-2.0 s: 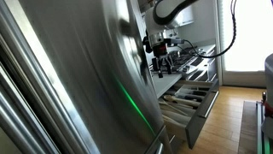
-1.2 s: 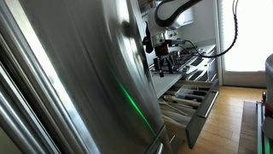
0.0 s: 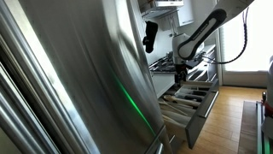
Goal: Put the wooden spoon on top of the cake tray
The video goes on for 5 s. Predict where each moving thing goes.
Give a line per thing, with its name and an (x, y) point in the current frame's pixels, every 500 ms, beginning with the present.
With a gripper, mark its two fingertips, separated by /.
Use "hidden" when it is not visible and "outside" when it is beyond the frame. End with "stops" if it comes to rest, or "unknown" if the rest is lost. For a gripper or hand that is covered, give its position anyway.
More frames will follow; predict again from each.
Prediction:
wooden spoon: (181, 101) (181, 101) (181, 101) (181, 101) (181, 101) (181, 101) (181, 101) (181, 101) (182, 98) (184, 94) (183, 87)
gripper: (184, 81)/(179, 87) (185, 84)/(180, 89) (186, 86)/(181, 91) (188, 91)/(184, 96) (186, 94)/(181, 99) (182, 98)/(179, 101) (181, 99)/(178, 102) (180, 100)/(179, 102) (180, 97)/(180, 98) (184, 94)/(183, 95) (181, 86)/(181, 87)

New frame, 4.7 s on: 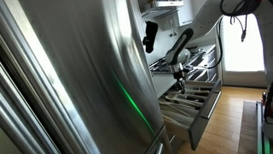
wooden spoon: (185, 92) (181, 84) (177, 76) (167, 68) (157, 61) (149, 58) (147, 59) hidden hidden hidden hidden
gripper: (184, 93)/(184, 94) (179, 81)/(178, 82) (176, 76)/(176, 77) (171, 70)/(170, 71) (161, 60)/(160, 60) (149, 59)/(147, 58) (147, 59)/(145, 58) (144, 59)/(141, 59) (140, 62)/(138, 61) (139, 64)/(137, 63) (139, 65)/(137, 64)

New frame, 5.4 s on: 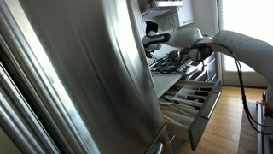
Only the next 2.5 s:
gripper: (139, 66)/(137, 64) (140, 66)/(136, 64) (140, 64)/(135, 61) (145, 62)/(137, 59) (149, 59)/(140, 58) (154, 57)/(145, 59)

